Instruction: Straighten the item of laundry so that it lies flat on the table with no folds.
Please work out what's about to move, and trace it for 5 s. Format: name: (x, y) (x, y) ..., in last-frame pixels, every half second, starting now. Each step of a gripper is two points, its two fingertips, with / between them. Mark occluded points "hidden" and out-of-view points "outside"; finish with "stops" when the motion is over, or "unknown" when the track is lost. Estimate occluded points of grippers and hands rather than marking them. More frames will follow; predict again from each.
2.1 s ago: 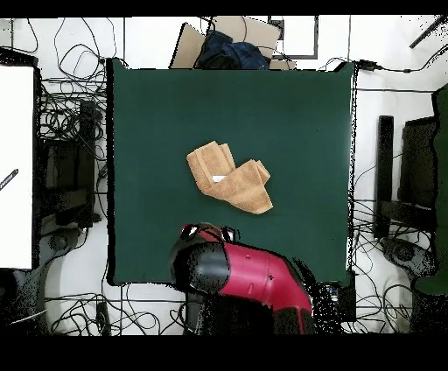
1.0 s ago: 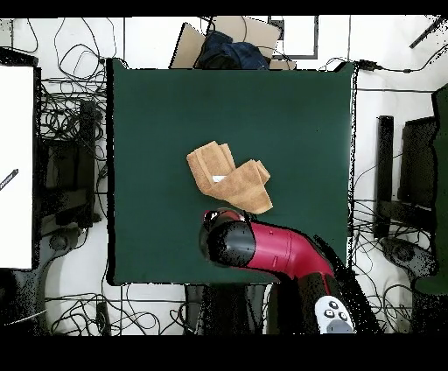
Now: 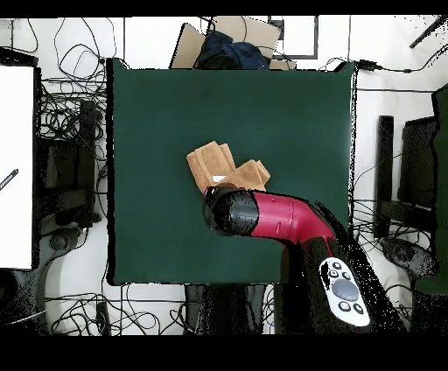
gripper: (220, 192)/(234, 192) (226, 187)/(241, 187) (235, 185)/(249, 185) (242, 188)/(257, 188) (258, 193)/(273, 195) (277, 200)/(292, 202) (272, 209)/(286, 210) (262, 212)/(275, 212) (257, 214)/(270, 214) (251, 218)/(264, 218) (252, 219)/(265, 220)

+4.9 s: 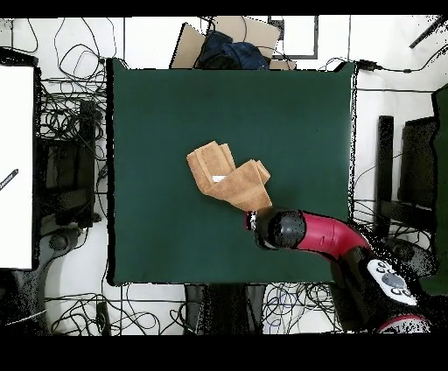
gripper: (251, 219)/(263, 219) (253, 219)/(266, 220) (253, 219)/(265, 219) (251, 212)/(264, 212) (255, 203)/(267, 204) (256, 198)/(268, 199) (257, 197)/(269, 198) (258, 200)/(270, 199) (256, 199)/(269, 199) (255, 201)/(267, 200) (248, 201)/(260, 200)

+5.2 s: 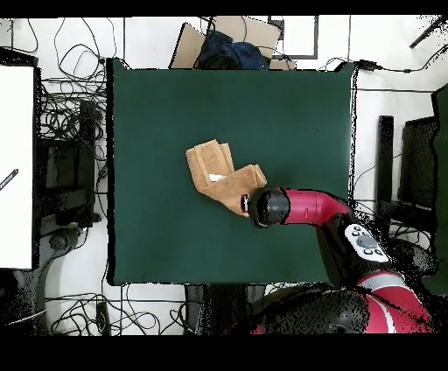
tan towel: (226, 180) (226, 180) (226, 181) (226, 181) (227, 181) (228, 181) (229, 182) (233, 194) (240, 209) (250, 221) (257, 233)
gripper: (247, 202)/(259, 200) (247, 202)/(259, 201) (246, 203)/(258, 202) (246, 203)/(258, 202) (254, 202)/(254, 202) (254, 203)/(254, 203) (256, 210)/(256, 210) (254, 225)/(254, 225) (257, 242)/(257, 242) (260, 250)/(260, 250) (257, 268)/(257, 268)

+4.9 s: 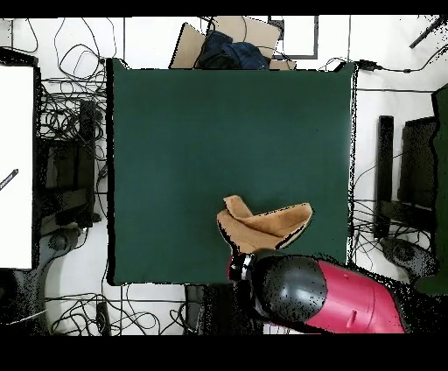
tan towel: (259, 230) (253, 242) (254, 239) (262, 242) (274, 245) (284, 246) (288, 240) (283, 227) (272, 217) (262, 210) (254, 205)
gripper: (258, 265)/(258, 265) (255, 268)/(255, 268) (258, 267)/(258, 267) (268, 269)/(268, 269) (285, 270)/(286, 270) (298, 266)/(298, 266) (302, 253)/(302, 253) (293, 238)/(293, 238) (272, 225)/(273, 225) (261, 217)/(261, 217) (250, 203)/(250, 203)

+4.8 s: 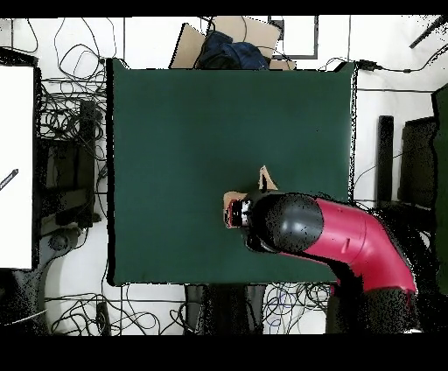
tan towel: (256, 206) (252, 203) (249, 201) (245, 199) (242, 197) (239, 194) (238, 193) (235, 191) (228, 185) (219, 178) (214, 173)
gripper: (254, 209)/(254, 209) (244, 198)/(244, 198) (236, 195)/(236, 195) (229, 192)/(229, 192) (218, 184)/(218, 184) (208, 175)/(208, 175) (205, 176)/(205, 176) (201, 174)/(201, 174) (182, 175)/(182, 175) (171, 175)/(171, 175) (167, 162)/(167, 162)

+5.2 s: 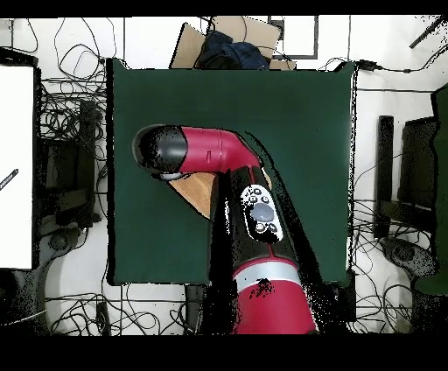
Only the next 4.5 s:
tan towel: (212, 171) (209, 169) (205, 167) (204, 166) stops
gripper: (165, 154)/(166, 154) (166, 147)/(166, 147) (162, 147)/(162, 147) (153, 147)/(163, 145) (149, 145)/(164, 143) (148, 143)/(163, 141) (164, 150)/(180, 148) (186, 145)/(202, 145) (204, 151)/(219, 151) (227, 159)/(242, 158)

